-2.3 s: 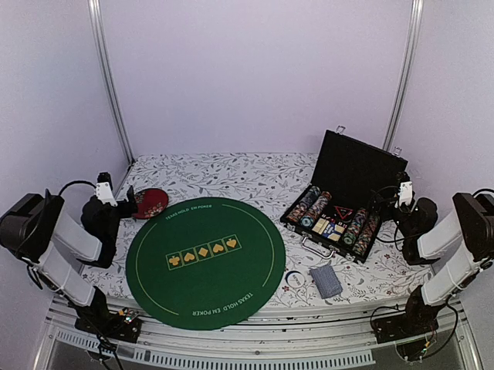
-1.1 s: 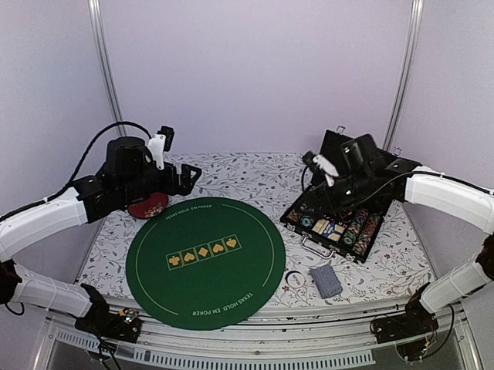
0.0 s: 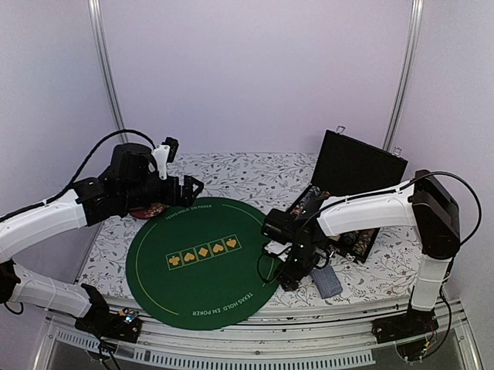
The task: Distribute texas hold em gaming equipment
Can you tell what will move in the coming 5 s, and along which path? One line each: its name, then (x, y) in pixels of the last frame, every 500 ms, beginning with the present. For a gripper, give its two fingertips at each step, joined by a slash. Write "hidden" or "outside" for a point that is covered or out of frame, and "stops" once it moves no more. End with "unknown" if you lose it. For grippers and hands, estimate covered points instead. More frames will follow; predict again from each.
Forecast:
robot's left gripper: (175, 181)/(202, 186) (175, 182)/(202, 188) (175, 184)/(202, 189) (174, 184)/(201, 189) (173, 185)/(200, 191) (173, 185)/(200, 191) (173, 185)/(200, 191) (173, 185)/(200, 191) (202, 196)/(220, 201) (237, 220)/(249, 227) (226, 200)/(236, 208)
robot's right gripper: (285, 290)/(301, 273) (287, 291)/(303, 275) (293, 291)/(303, 279) (293, 288)/(303, 277) (288, 286)/(297, 274) (284, 292)/(297, 277) (288, 291)/(298, 280) (293, 293)/(303, 282) (258, 234)/(268, 221) (240, 223)/(250, 209) (242, 226)/(251, 210)

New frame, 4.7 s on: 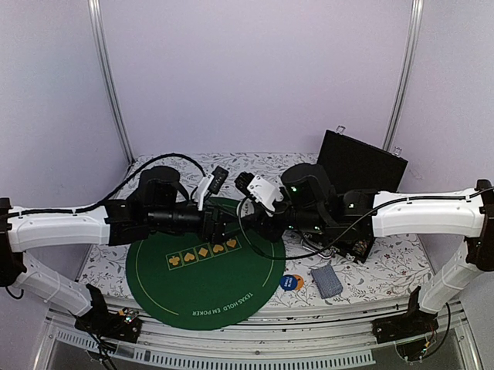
white dealer button: (245, 210) (246, 213) (245, 214) (228, 216) (185, 217) (193, 219) (198, 220) stops
robot's left gripper: (237, 217)/(249, 226) (229, 204)/(241, 211) (238, 207)/(245, 210) (240, 209)/(241, 209) (184, 214)/(184, 213) (196, 215)/(197, 214) (173, 210)/(194, 198) (171, 196)/(195, 189) (170, 198)/(195, 191) (171, 198)/(196, 191) (169, 201)/(194, 195)
robot's right gripper: (240, 222)/(250, 207) (241, 226)/(250, 211) (241, 227)/(250, 211) (242, 229)/(256, 206) (248, 234)/(271, 203) (266, 246)/(288, 222) (284, 285)/(303, 268) (280, 291)/(295, 275) (282, 291)/(294, 277) (287, 288)/(297, 276) (270, 260)/(281, 249)

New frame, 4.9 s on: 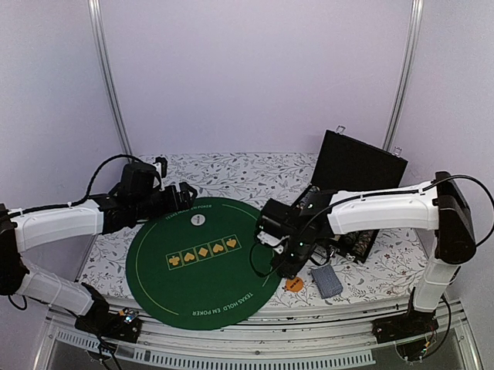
orange big blind button: (294, 284) (294, 284) (294, 284) (294, 284) (294, 284) (294, 284) hidden hidden hidden (286, 294) hidden
robot's left gripper: (170, 199)/(196, 193) (164, 201)/(189, 196) (163, 201)/(188, 196) (163, 202)/(188, 198) (163, 203)/(188, 198) (162, 204)/(188, 200) (163, 205)/(189, 200) (169, 204)/(194, 200) stops
robot's right gripper: (281, 274)/(291, 261) (258, 263)/(268, 253) (259, 281)/(269, 270) (262, 280)/(283, 257) (283, 299)/(303, 277) (284, 299)/(303, 278) (284, 299)/(303, 279) (285, 296)/(302, 279) (288, 293)/(300, 282) (291, 298)/(302, 287) (282, 306)/(297, 287)

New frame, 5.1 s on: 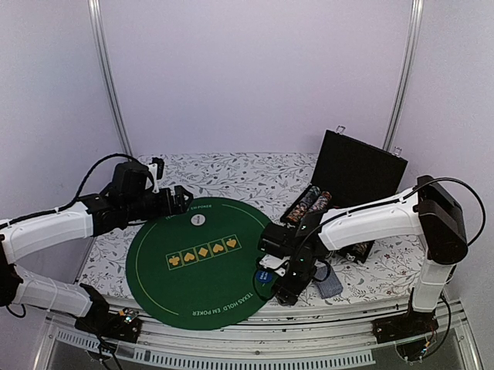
robot's left gripper: (166, 201)/(192, 197) (166, 202)/(191, 198) (166, 203)/(191, 199) (165, 201)/(191, 198) (164, 201)/(190, 197) (163, 200)/(189, 196) (157, 199)/(183, 195) (149, 198)/(174, 193) stops
robot's right gripper: (281, 305)/(295, 287) (276, 317)/(287, 297) (271, 311)/(281, 293) (272, 314)/(281, 295) (274, 312)/(281, 297) (278, 315)/(285, 300) (215, 297)/(222, 281) (174, 295)/(178, 280) (167, 310)/(173, 283) (166, 291)/(175, 252) (299, 238)/(325, 224)

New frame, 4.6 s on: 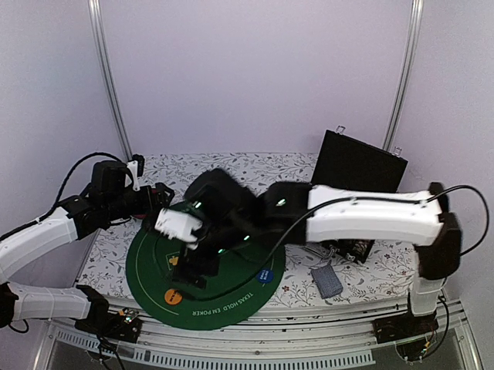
robot's left gripper: (147, 197)/(173, 193) (148, 198)/(173, 194) (154, 199)/(178, 195) (165, 195)/(190, 196) (166, 197)/(192, 200) (167, 197)/(192, 200) (167, 197)/(192, 201) (167, 197)/(192, 201) (167, 200)/(192, 203) stops
robot's right gripper: (171, 277)/(182, 237) (309, 243)/(335, 231) (321, 225)/(346, 216) (307, 208)/(320, 199) (306, 217)/(315, 209) (304, 220)/(313, 212) (305, 223)/(314, 214) stops

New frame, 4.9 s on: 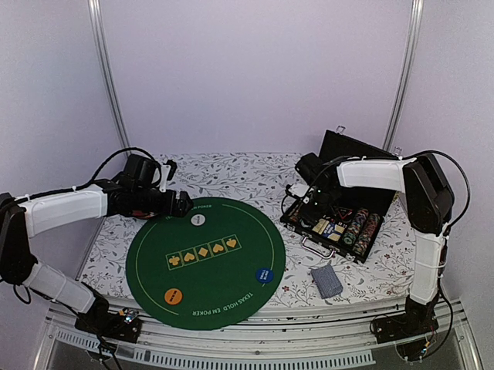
small stack of teal poker chips: (307, 220) hidden hidden hidden hidden hidden hidden (307, 220) hidden hidden (273, 187)
robot's left gripper: (168, 202)/(193, 205) (168, 202)/(193, 205) (169, 202)/(193, 206) (169, 202)/(193, 206) (169, 203)/(194, 207) (170, 203)/(194, 207) (170, 203)/(194, 208) (170, 203)/(194, 208) (169, 203)/(194, 208) (170, 200)/(194, 204) (221, 190)/(240, 224)
robot's right gripper: (304, 225)/(314, 214) (304, 224)/(313, 214) (302, 226)/(310, 217) (300, 227)/(309, 217) (297, 230)/(308, 217) (299, 226)/(311, 213) (302, 225)/(311, 216) (305, 221)/(313, 214) (303, 228)/(310, 221) (304, 221)/(311, 216) (270, 193)/(275, 192)

